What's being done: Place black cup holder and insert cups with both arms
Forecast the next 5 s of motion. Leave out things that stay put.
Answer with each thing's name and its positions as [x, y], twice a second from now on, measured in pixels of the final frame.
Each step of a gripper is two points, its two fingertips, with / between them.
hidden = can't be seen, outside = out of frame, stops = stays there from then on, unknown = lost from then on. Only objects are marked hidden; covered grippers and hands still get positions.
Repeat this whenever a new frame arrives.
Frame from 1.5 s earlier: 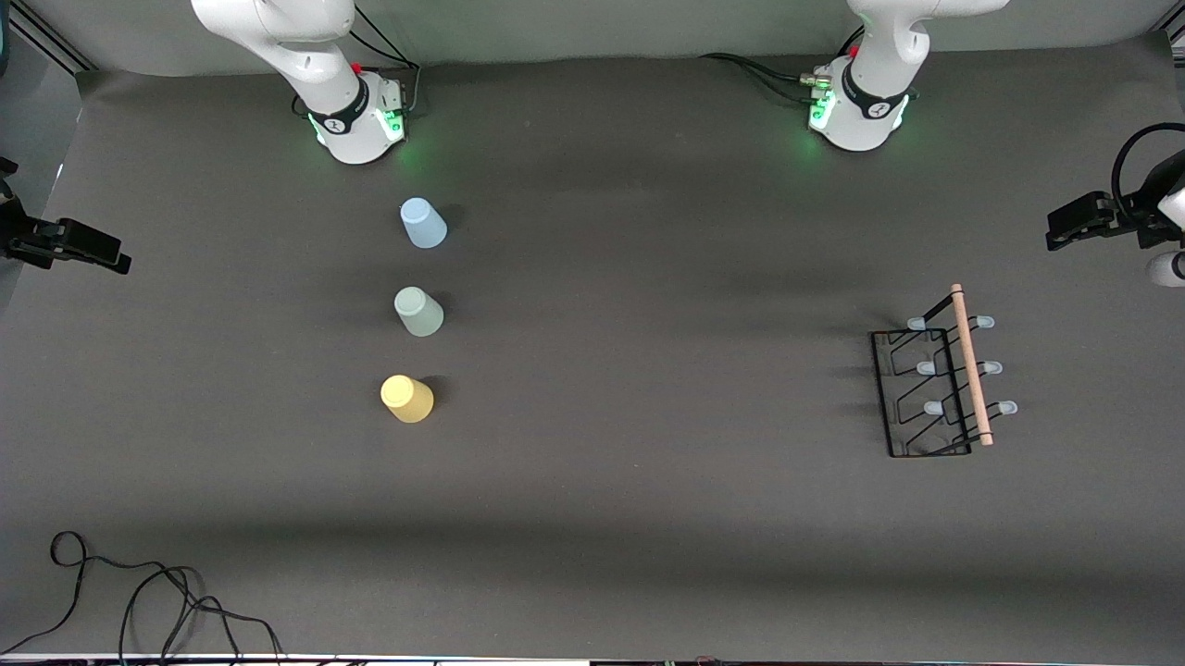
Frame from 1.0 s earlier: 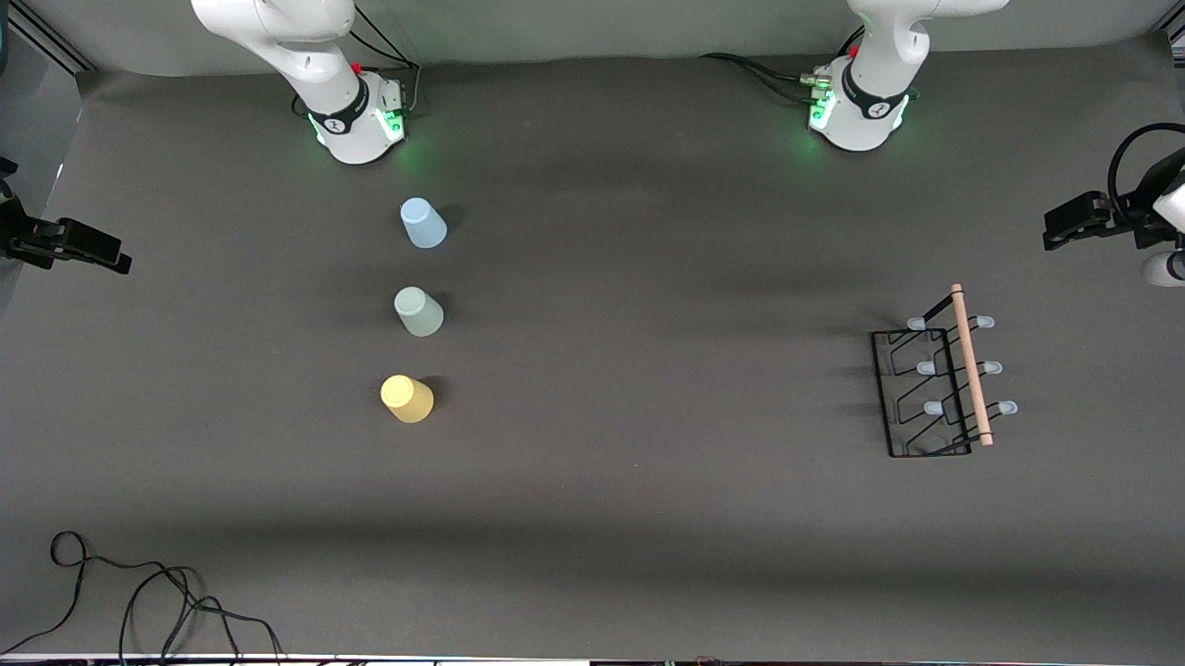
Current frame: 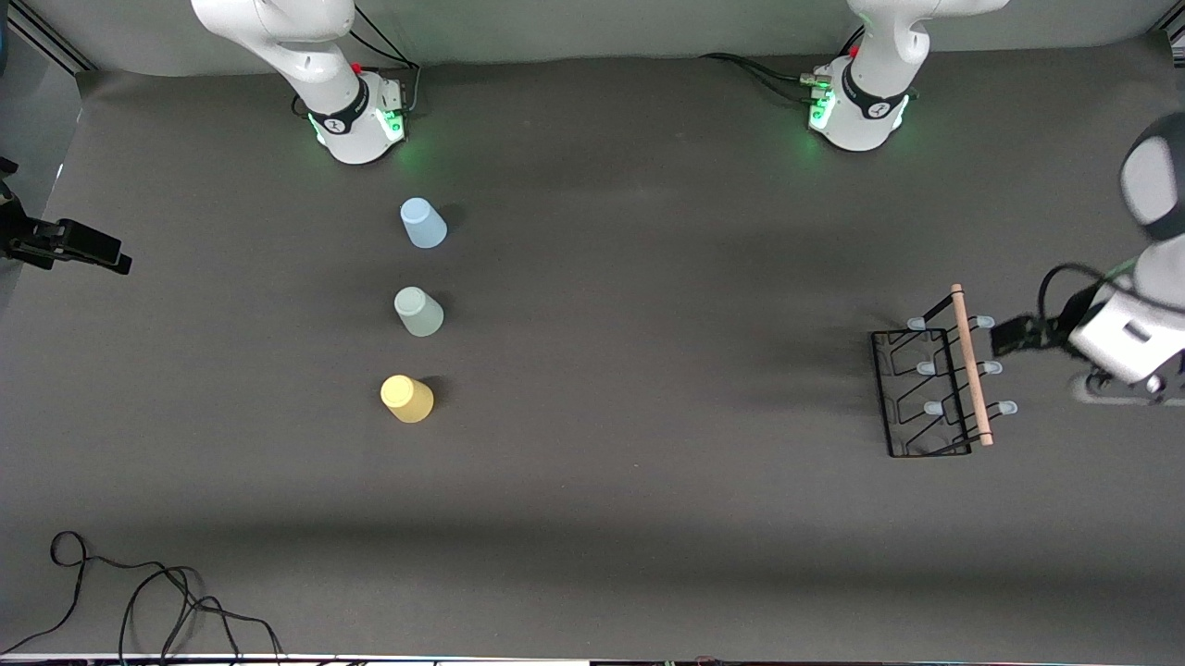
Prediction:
black wire cup holder with wooden handle: [941, 377] [942, 377] [944, 377] [943, 376] [954, 385] [865, 374] [736, 354] [655, 341] [598, 330] [564, 324] [557, 324]
robot's left gripper: [998, 349]/[1070, 349] [961, 392]/[1022, 393] [968, 368]/[993, 367] [970, 356]/[979, 356] [980, 360]/[989, 360] [905, 345]/[915, 345] [727, 296]/[737, 296] [620, 295]/[629, 295] [575, 292]/[584, 292] [547, 293]/[556, 293] [517, 297]/[567, 300]
robot's right gripper: [56, 262]/[126, 267] [67, 264]/[136, 268] [70, 266]/[138, 270] [70, 265]/[138, 269] [68, 264]/[136, 268] [65, 263]/[133, 268] [64, 263]/[132, 268] [55, 260]/[122, 266] [83, 254]/[144, 259] [185, 269]/[243, 282] [283, 295]/[334, 311]

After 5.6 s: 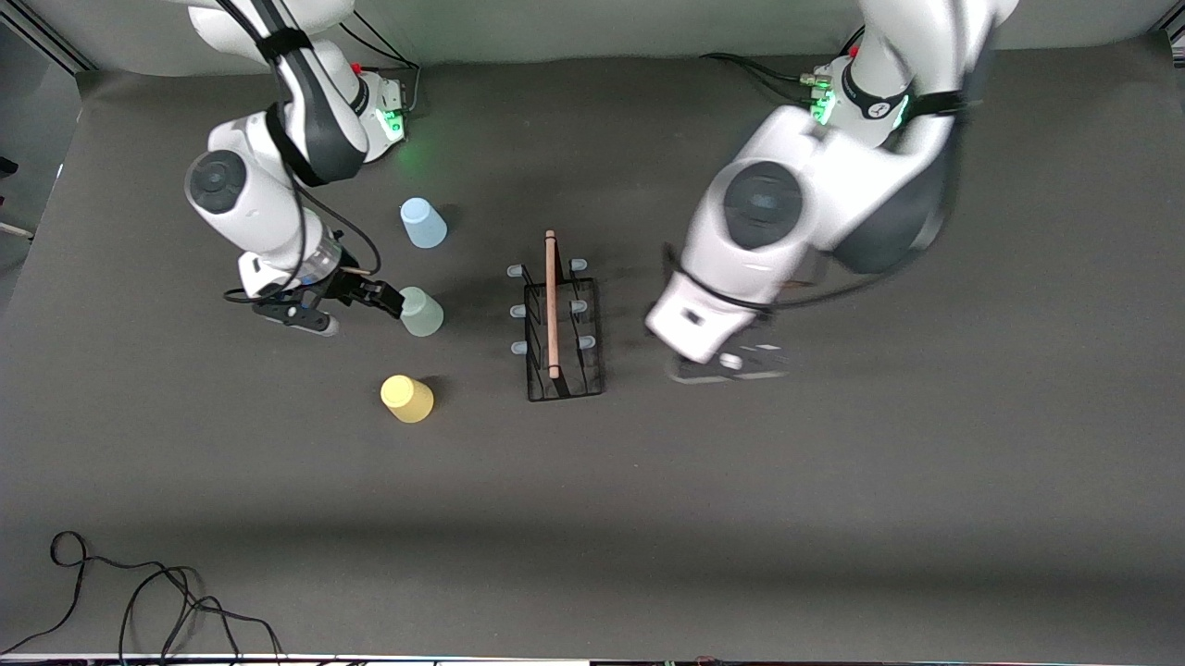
pale green cup: [418, 311] [418, 311] [418, 311] [414, 307] [395, 276] [472, 260] [505, 273] [518, 282] stops
robot's left gripper: [666, 334]/[728, 329] [851, 356]/[918, 354] [971, 320]/[1042, 322] [1020, 266]/[1099, 269] [1021, 262]/[1105, 267] [1014, 269]/[1097, 275] [1013, 277]/[1094, 282] [1020, 279]/[1101, 283] [1018, 288]/[1098, 293] stops
robot's right gripper: [351, 301]/[396, 314] [380, 308]/[422, 319] [394, 310]/[434, 319] [394, 307]/[426, 314] [374, 273]/[407, 283] [456, 253]/[489, 268] [487, 266]/[520, 281] [489, 268]/[531, 288] [460, 274]/[507, 294] [360, 319]/[411, 334] [345, 377]/[393, 391]

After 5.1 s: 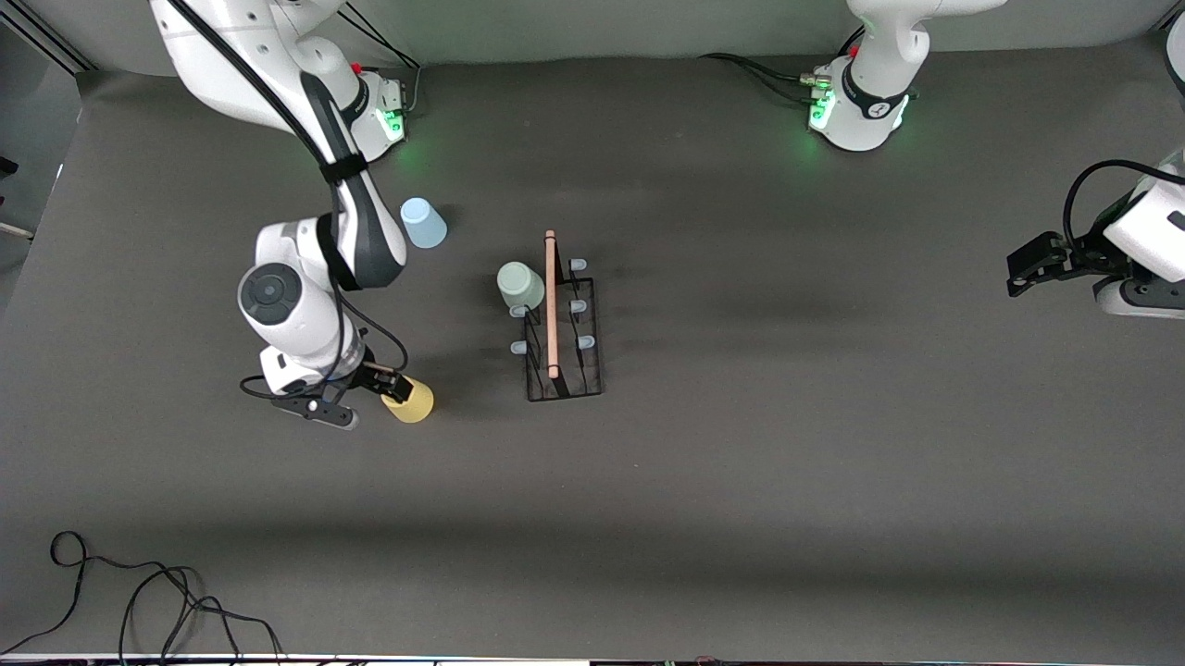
yellow cup: [407, 398] [407, 398] [408, 398] [411, 398] [438, 374] [496, 353] [512, 350] [522, 353] stops
robot's right gripper: [350, 383]/[398, 397] [359, 397]/[405, 411] [382, 399]/[426, 413] [388, 402]/[419, 410] [405, 378]/[437, 392] [471, 351]/[502, 368] [484, 351]/[515, 368] [486, 346]/[530, 370] [423, 344]/[471, 369] [231, 286]/[289, 304] [120, 256]/[180, 266]

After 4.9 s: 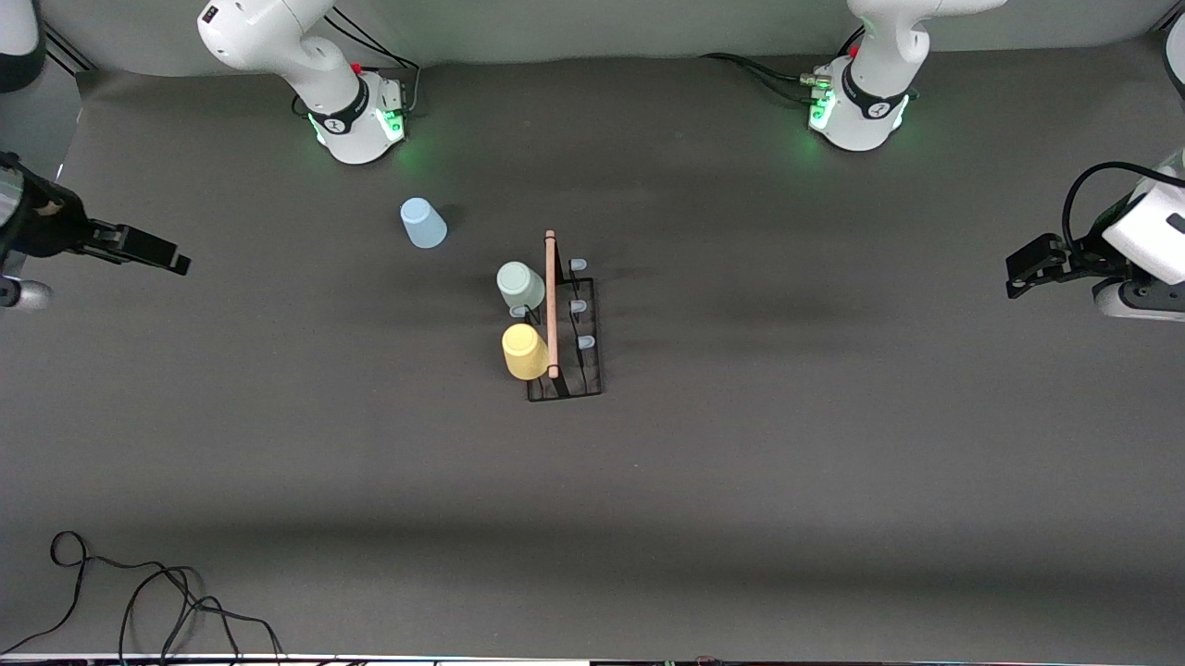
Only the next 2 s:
robot's right gripper: [129, 257]/[188, 268] [127, 259]/[190, 269] [122, 258]/[186, 269] [114, 261]/[180, 270] [103, 267]/[170, 271]

